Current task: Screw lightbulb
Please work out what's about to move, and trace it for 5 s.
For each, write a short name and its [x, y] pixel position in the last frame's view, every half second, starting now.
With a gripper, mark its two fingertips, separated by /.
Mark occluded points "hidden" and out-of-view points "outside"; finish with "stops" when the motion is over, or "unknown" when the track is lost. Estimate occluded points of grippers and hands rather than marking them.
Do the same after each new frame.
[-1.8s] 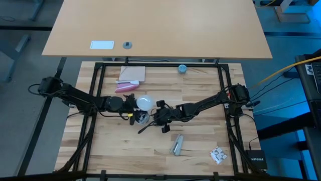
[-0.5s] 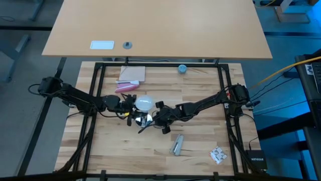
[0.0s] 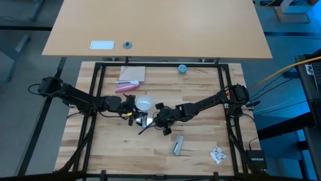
white light bulb: [144, 103] [144, 102] [144, 100] [144, 99] [144, 98] [144, 97] [144, 97] [144, 99] [145, 100] [145, 101] [151, 99]
chrome lamp base: [144, 118] [143, 117] [143, 116] [143, 115] [143, 113] [144, 112] [144, 112] [144, 114] [143, 114] [143, 114] [149, 111]
robot's left gripper: [147, 109]/[147, 113] [147, 106]/[147, 110] [147, 105]/[148, 109] [147, 105]/[148, 108] [146, 102]/[147, 106] [147, 101]/[148, 105] [147, 102]/[148, 106] [148, 105]/[148, 109] [148, 105]/[148, 109] [148, 105]/[148, 109] [150, 103]/[151, 107]
robot's right gripper: [153, 122]/[153, 121] [151, 123]/[151, 123] [149, 123]/[149, 123] [147, 122]/[147, 122] [147, 124]/[146, 120] [152, 124]/[152, 118] [154, 120]/[154, 114] [154, 119]/[154, 113] [150, 126]/[149, 120] [149, 126]/[148, 120] [163, 123]/[161, 118]

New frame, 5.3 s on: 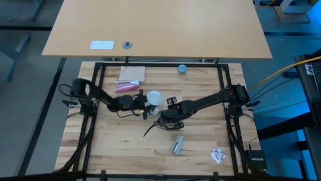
chrome lamp base: [152, 109] [155, 109] [157, 109] stops
black power cord: [169, 122] [170, 123] [171, 123] [172, 124] [167, 126] [162, 128] [161, 130] [161, 131] [161, 132] stops
robot's right gripper: [172, 116]/[171, 110] [168, 118]/[168, 113] [167, 117]/[168, 112] [166, 118]/[166, 117] [157, 117]/[157, 117] [156, 120]/[157, 116] [159, 120]/[159, 117] [168, 128]/[168, 125] [153, 128]/[153, 125] [156, 125]/[156, 122] [162, 120]/[162, 117]

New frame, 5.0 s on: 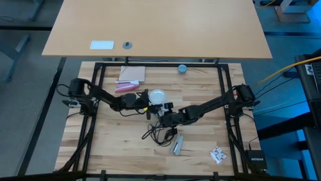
white light bulb: [157, 98] [154, 98] [154, 98] [153, 93] stops
black power cord: [161, 134] [160, 134] [160, 134] [161, 133] [162, 132] [164, 132] [163, 132] [158, 134] [154, 134] [153, 132] [153, 132]
robot's left gripper: [162, 101]/[163, 105] [157, 102]/[158, 106] [157, 102]/[158, 106] [156, 99]/[158, 101] [157, 100]/[158, 102] [157, 100]/[158, 102] [156, 101]/[157, 103] [156, 100]/[157, 103] [155, 99]/[157, 102] stops
robot's right gripper: [162, 120]/[162, 117] [163, 116]/[163, 113] [163, 118]/[162, 113] [160, 119]/[159, 113] [160, 116]/[159, 111] [159, 114]/[159, 112] [158, 116]/[158, 114] [156, 116]/[156, 113] [155, 117]/[154, 111] [163, 118]/[163, 112] [156, 118]/[157, 113]

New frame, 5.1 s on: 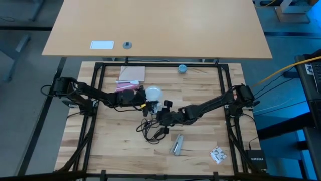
white light bulb: [153, 94] [153, 93] [153, 93] [152, 93] [151, 89] [149, 85] stops
chrome lamp base: [155, 106] [156, 105] [156, 105] [156, 104] [157, 102] [159, 100] [160, 99] [160, 98] [161, 99] [161, 102] [160, 102]
black power cord: [153, 132] [153, 131] [148, 129] [143, 127] [144, 125] [145, 123] [146, 120] [146, 116] [146, 114] stops
robot's left gripper: [157, 98]/[158, 102] [158, 97]/[159, 101] [157, 97]/[158, 100] [157, 96]/[159, 100] [157, 96]/[159, 100] [158, 89]/[159, 91] [159, 88]/[159, 90] [159, 89]/[160, 91] stops
robot's right gripper: [156, 118]/[156, 113] [154, 119]/[155, 115] [149, 116]/[150, 111] [146, 113]/[147, 109] [146, 117]/[147, 112] [152, 113]/[153, 108] [149, 115]/[151, 110] [155, 107]/[157, 104] [163, 104]/[164, 102] [168, 107]/[168, 105] [172, 104]/[173, 102]

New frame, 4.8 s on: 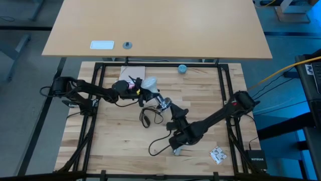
white light bulb: [150, 84] [147, 84] [145, 97] [144, 104] [144, 103] [144, 103] [144, 103] [144, 107] [142, 111] [141, 113] [140, 114]
chrome lamp base: [162, 102] [156, 103] [151, 112] [149, 117] [150, 116] [150, 116] [151, 116] [150, 119] [150, 123] [149, 125] [149, 126]
black power cord: [149, 115] [145, 111] [144, 112] [142, 113] [140, 113] [140, 113] [140, 113] [141, 114] [141, 117] [140, 119] [139, 120]
robot's left gripper: [160, 92]/[159, 95] [156, 91]/[155, 94] [151, 106]/[148, 110] [152, 111]/[149, 115] [153, 109]/[150, 113] [153, 109]/[150, 113] [153, 108]/[150, 113] [153, 111]/[150, 116] [152, 117]/[148, 121] [151, 117]/[147, 122] [149, 119]/[145, 124]
robot's right gripper: [171, 105]/[172, 103] [177, 103]/[179, 100] [178, 102]/[180, 100] [180, 98]/[181, 96] [213, 77]/[215, 75] [195, 99]/[196, 97] [190, 103]/[192, 100] [172, 110]/[173, 103] [152, 116]/[152, 109] [148, 120]/[146, 113] [142, 121]/[141, 114]

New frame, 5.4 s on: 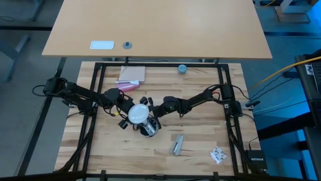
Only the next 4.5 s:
white light bulb: [139, 115] [141, 115] [142, 114] [144, 109] [147, 105] [150, 97] [154, 93] [153, 91] [150, 89] [150, 89]
chrome lamp base: [148, 127] [148, 127] [148, 126] [149, 122] [149, 116] [151, 108] [149, 104] [150, 103] [151, 103] [151, 100]
black power cord: [139, 121] [140, 123] [144, 120] [156, 116] [163, 118] [158, 123] [152, 121] [151, 125] [151, 130] [154, 126]
robot's left gripper: [149, 120]/[145, 125] [149, 121]/[145, 125] [151, 120]/[147, 124] [152, 115]/[149, 119] [153, 109]/[151, 114] [155, 100]/[154, 105] [156, 96]/[156, 101] [156, 97]/[156, 102] [155, 92]/[156, 97] [155, 91]/[156, 95]
robot's right gripper: [140, 120]/[139, 116] [141, 119]/[141, 119] [144, 120]/[144, 120] [154, 113]/[154, 113] [161, 119]/[161, 119] [155, 123]/[155, 123] [147, 116]/[148, 115] [147, 119]/[148, 115] [150, 127]/[149, 122] [170, 114]/[169, 109]

